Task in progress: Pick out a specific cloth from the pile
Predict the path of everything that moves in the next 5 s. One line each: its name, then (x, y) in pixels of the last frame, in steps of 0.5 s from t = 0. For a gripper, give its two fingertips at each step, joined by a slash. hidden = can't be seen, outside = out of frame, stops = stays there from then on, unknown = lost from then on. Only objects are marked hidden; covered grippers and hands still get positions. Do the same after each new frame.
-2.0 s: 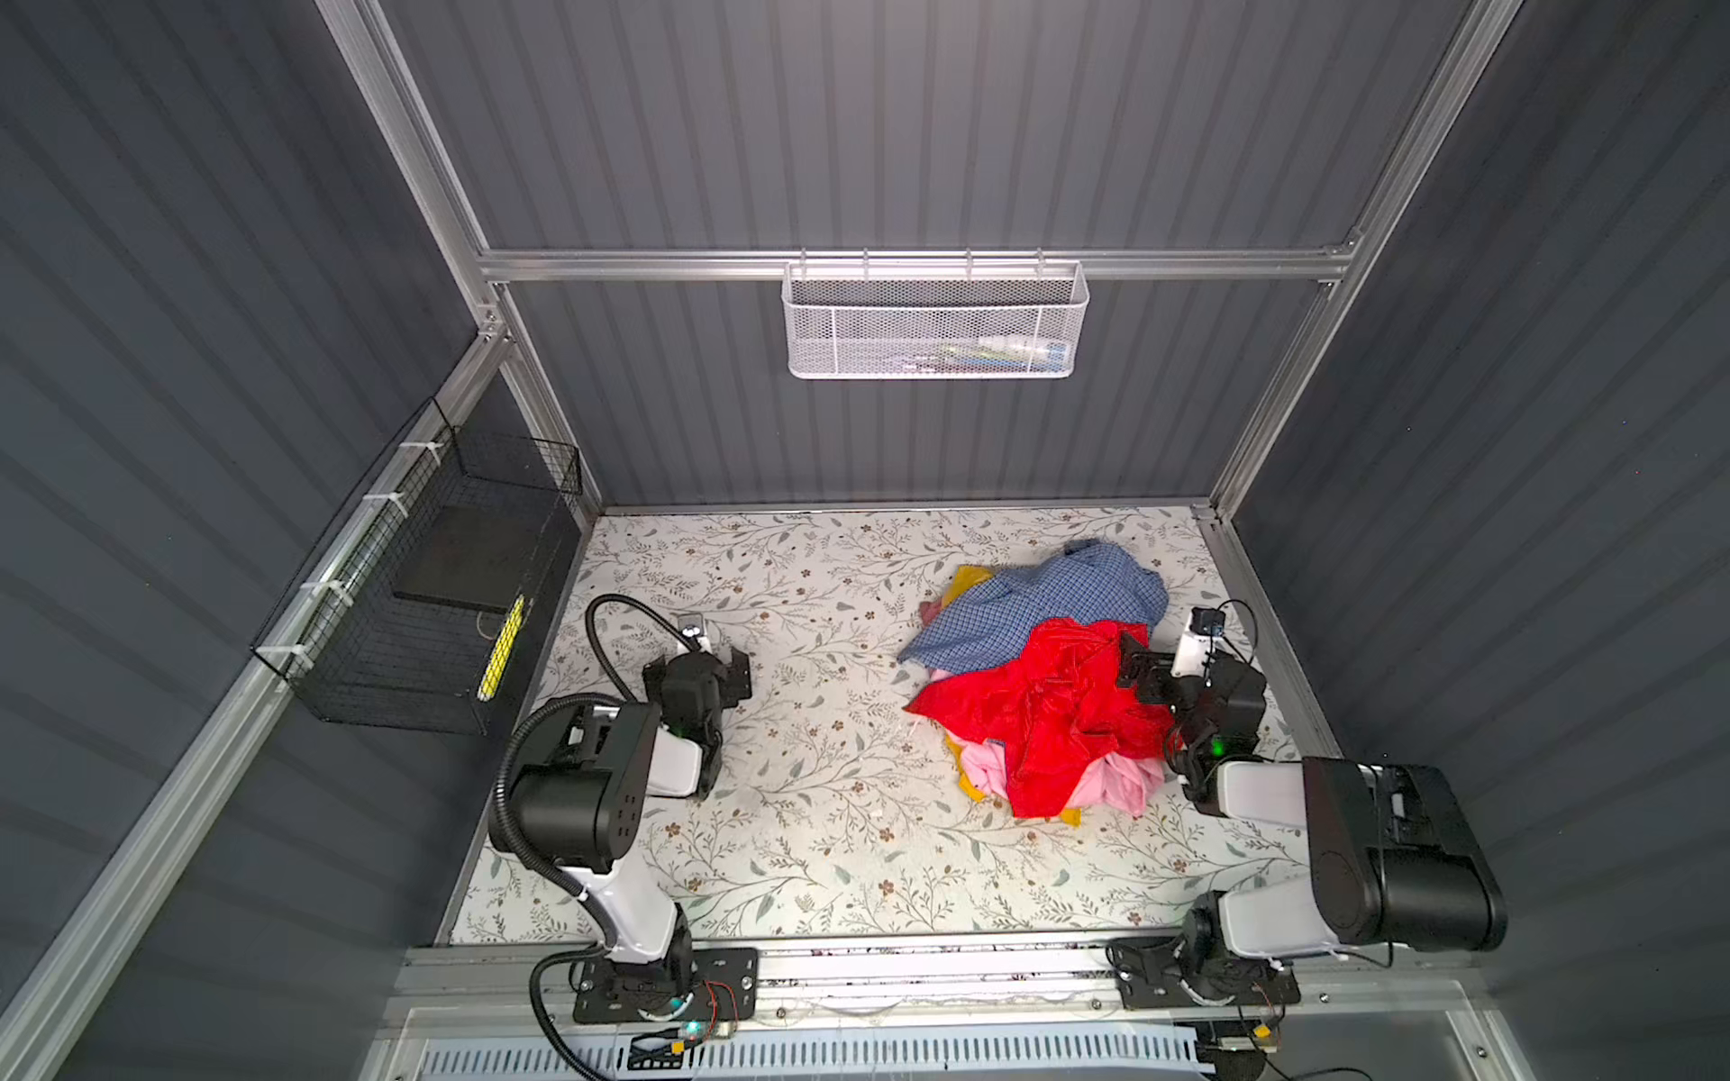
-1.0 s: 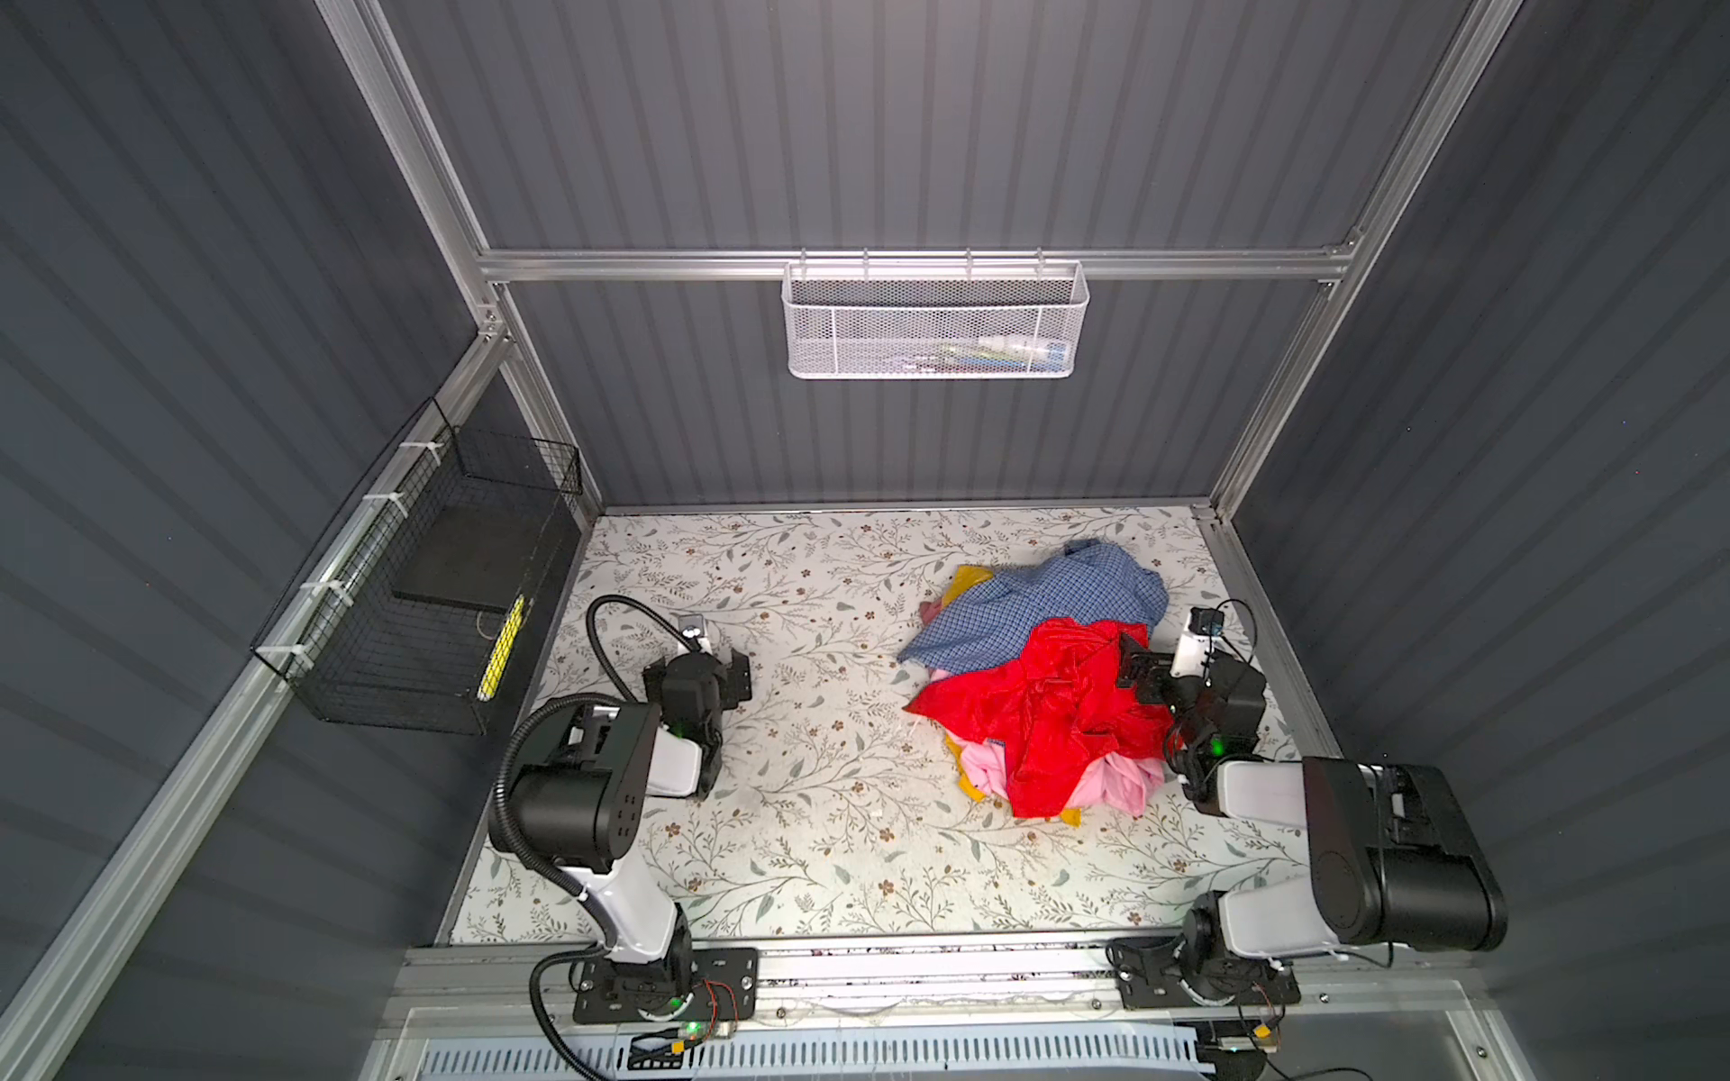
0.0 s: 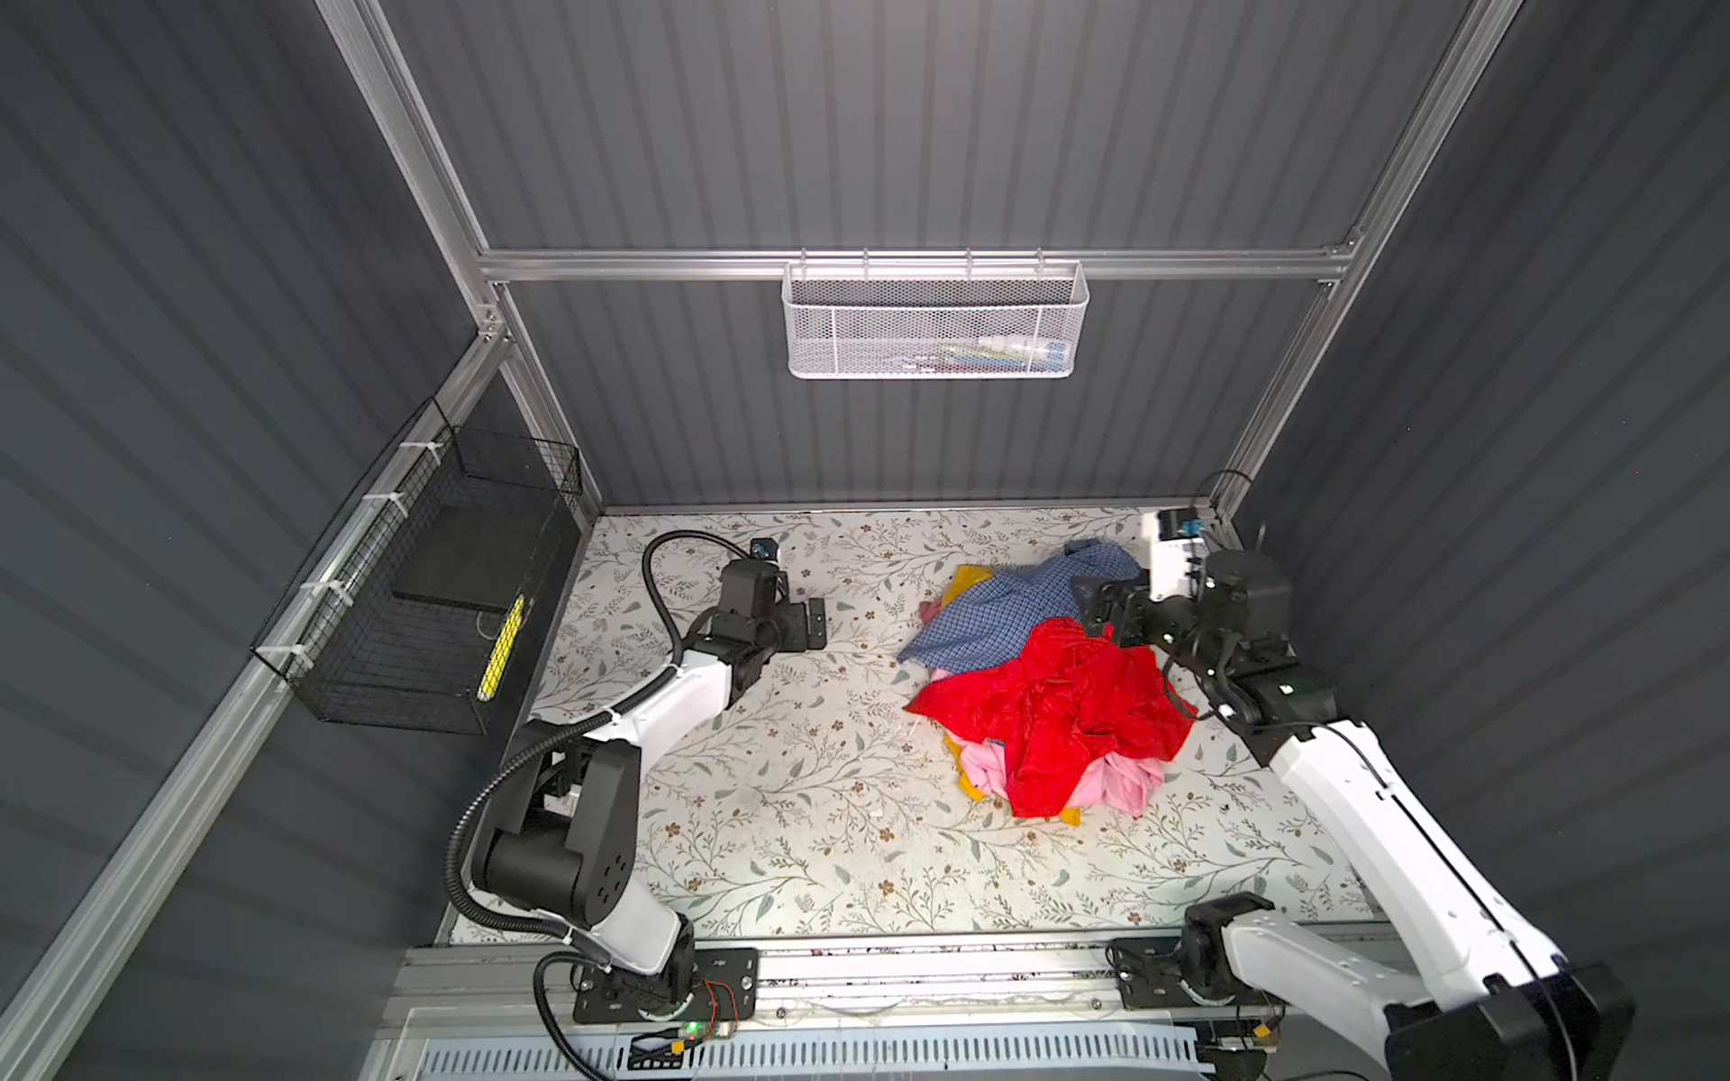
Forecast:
red cloth: (1054, 705) (1058, 705) (1068, 703) (1073, 703) (1071, 703) (1077, 700) (1084, 697) (1093, 692) (1100, 686) stops
blue checked cloth: (1043, 603) (1043, 603) (1043, 603) (1043, 603) (1045, 601) (1051, 595) (1057, 592) (1064, 587) stops
light pink cloth: (1071, 770) (1073, 771) (1079, 772) (1081, 773) (1093, 773) (1102, 771) (1100, 768) (1103, 763) (1114, 757) (1102, 753) (1101, 745)
robot's left gripper: (761, 611)/(822, 610) (754, 644)/(816, 640) (741, 661)/(805, 655) (738, 681)/(803, 675) (791, 718)/(857, 729) (901, 755)/(947, 785) (943, 755)/(982, 782) (967, 755)/(1000, 776) (1000, 758)/(1000, 758) (970, 719)/(970, 719) (901, 657)/(901, 657)
robot's right gripper: (1072, 580)/(1133, 573) (971, 736)/(997, 696) (958, 777)/(970, 744) (959, 776)/(968, 754) (983, 735)/(983, 735) (1002, 719)/(1002, 718) (1004, 714)/(1004, 714) (1011, 704)/(1011, 704) (1017, 703)/(1020, 702) (1012, 694)/(1022, 688) (1009, 688)/(1047, 670)

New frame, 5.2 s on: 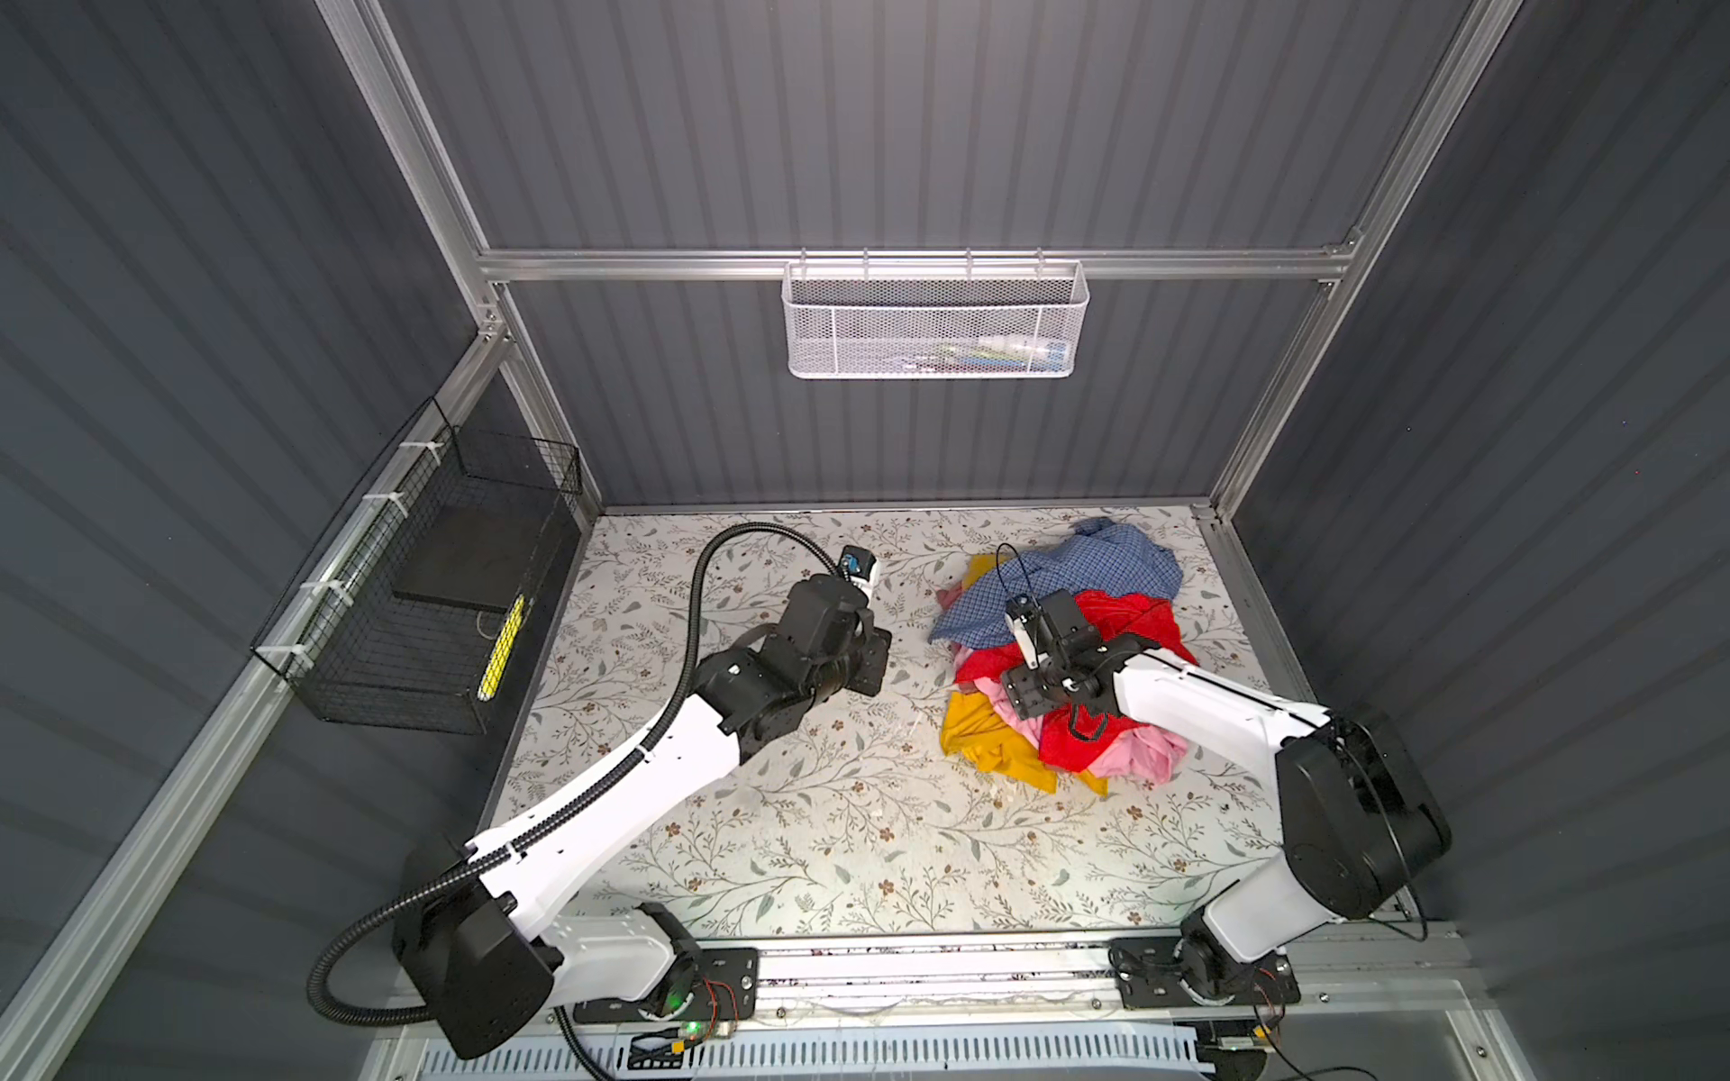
yellow cloth: (1006, 711) (1006, 711) (1007, 711) (1010, 712) (993, 710) (968, 705) (935, 689) (912, 628) (891, 569) (876, 524) (855, 485)
light pink cloth: (1103, 740) (1103, 740) (1103, 740) (1103, 740) (1094, 739) (1078, 738) (1068, 732) (1069, 729) (1067, 722) (1062, 715) (1060, 709)
dusty rose cloth: (1008, 659) (1008, 659) (1008, 659) (1008, 659) (999, 669) (984, 684) (970, 686) (969, 674) (961, 663) (949, 654) (922, 638)
robot's left gripper: (879, 636)/(879, 636) (920, 752)/(971, 776) (944, 742)/(997, 773) (974, 753)/(975, 753) (939, 717)/(940, 717) (911, 704)/(912, 704) (870, 661)/(871, 661) (829, 554)/(829, 554) (829, 465)/(830, 466) (826, 343)/(827, 343) (786, 297)/(787, 298)

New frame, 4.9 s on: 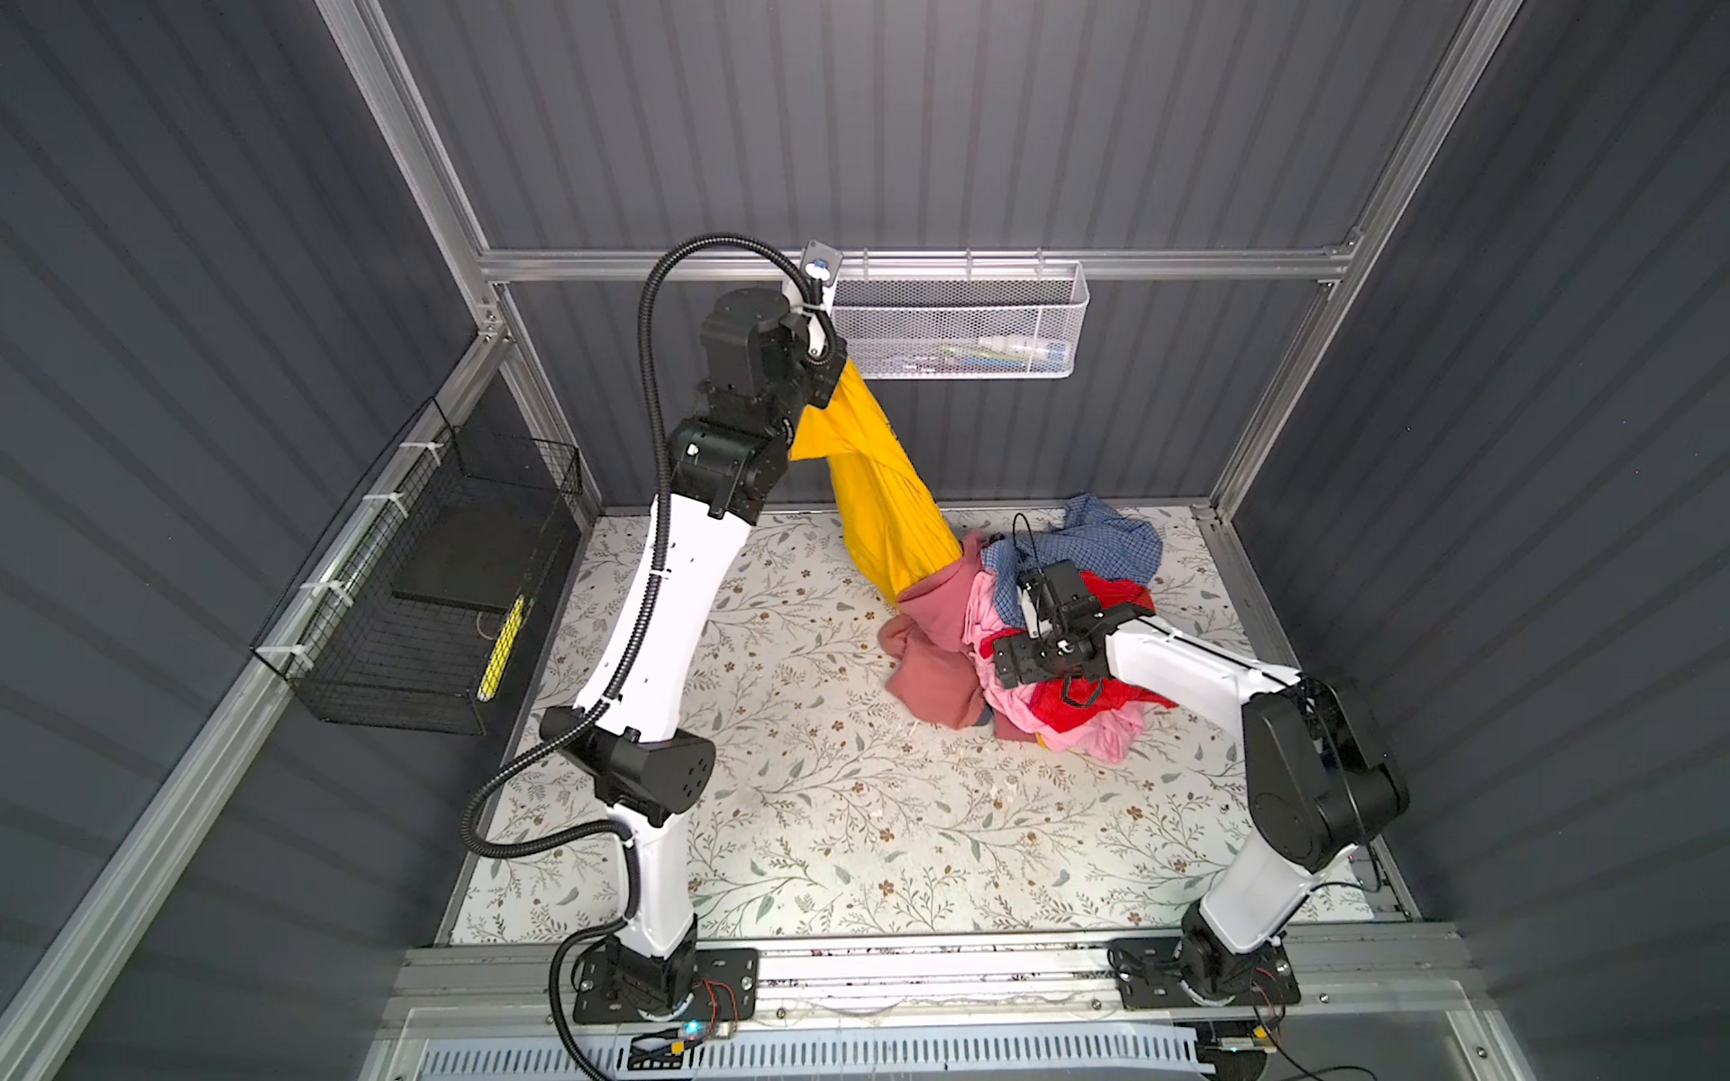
yellow cloth: (878, 492) (760, 459) (775, 483) (787, 492) (794, 480) (797, 484) (809, 527) (813, 509) (766, 511) (732, 508) (739, 513)
dusty rose cloth: (938, 643) (860, 619) (861, 637) (863, 649) (864, 651) (883, 651) (920, 651) (919, 653) (918, 654) (913, 655) (904, 657)
robot's left gripper: (803, 309)/(803, 309) (730, 221)/(730, 221) (808, 301)/(809, 301) (817, 290)/(818, 290) (796, 272)/(797, 272) (730, 229)/(732, 229) (711, 239)/(712, 239) (694, 231)/(695, 231) (645, 185)/(646, 185) (663, 202)/(664, 202) (666, 280)/(667, 280)
robot's right gripper: (1001, 665)/(1059, 651) (1011, 658)/(1071, 642) (958, 607)/(1017, 580) (836, 669)/(880, 627) (836, 653)/(848, 642) (920, 608)/(923, 606) (1023, 606)/(1039, 603) (1034, 640)/(1054, 638) (948, 607)/(1002, 581) (766, 621)/(794, 581) (711, 610)/(713, 609)

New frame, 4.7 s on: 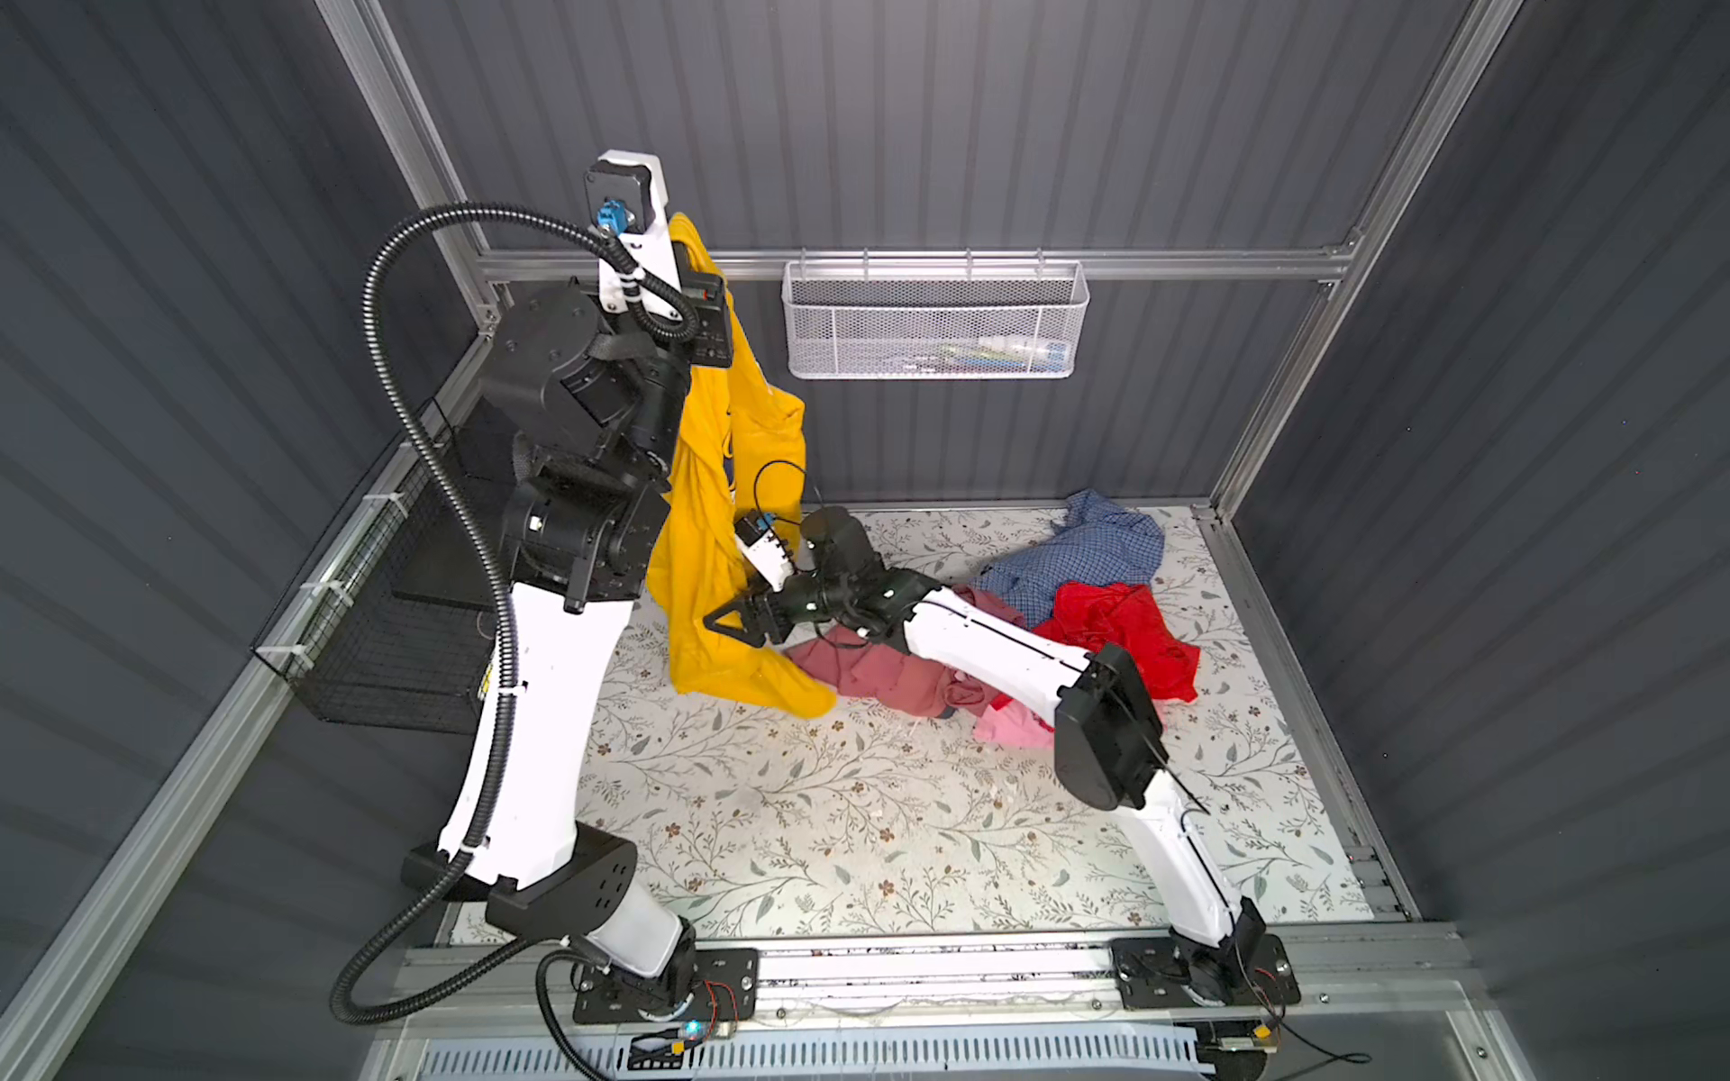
yellow cloth: (725, 500) (752, 524) (769, 571) (783, 601) (772, 608) (765, 613) (766, 605) (762, 595) (722, 550) (681, 565) (681, 584)
robot's left gripper: (682, 224)/(683, 224) (636, 339)/(637, 339) (618, 457)/(619, 457) (689, 579)/(701, 579) (669, 601)/(738, 591) (740, 609)/(799, 614) (749, 589)/(800, 593) (759, 557)/(763, 557) (697, 494)/(702, 494) (654, 537)/(659, 536) (670, 561)/(675, 560)
robot's right gripper: (702, 623)/(718, 602) (746, 585)/(748, 584) (773, 583)/(774, 582) (777, 541)/(778, 540) (736, 545)/(738, 544) (732, 543)/(733, 542) (724, 549)/(726, 548) (727, 550)/(731, 547) (798, 560)/(838, 535) (915, 594)/(963, 574) (953, 627)/(1006, 608)

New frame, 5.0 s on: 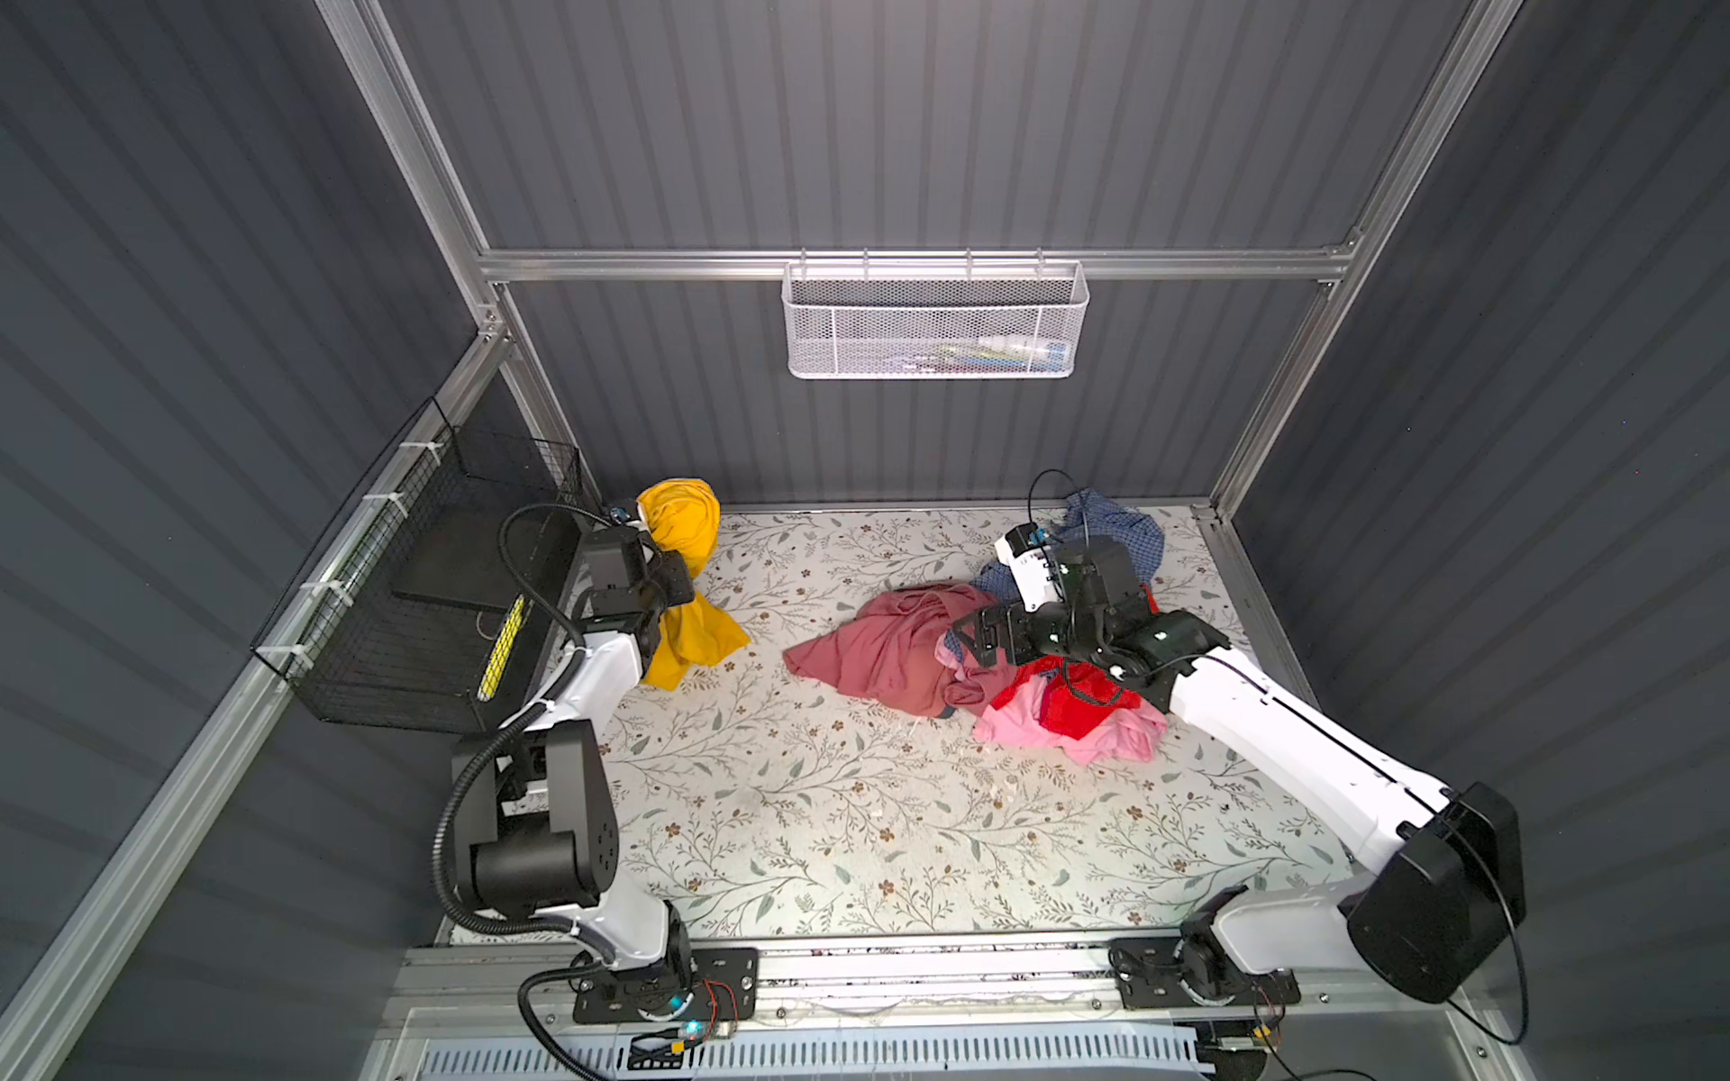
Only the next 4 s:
robot's left gripper: (670, 561)/(675, 560) (712, 603)/(716, 601) (704, 625)/(708, 622) (704, 591)/(716, 585) (715, 592)/(750, 579) (694, 554)/(749, 541) (670, 600)/(737, 590) (653, 671)/(719, 658) (660, 672)/(724, 662)
robot's right gripper: (953, 627)/(1006, 608) (956, 632)/(1009, 614) (956, 634)/(1009, 618) (971, 639)/(1026, 626) (985, 636)/(1041, 624) (1011, 627)/(1070, 612) (1077, 631)/(1143, 619) (1113, 659)/(1179, 656) (1119, 638)/(1182, 638)

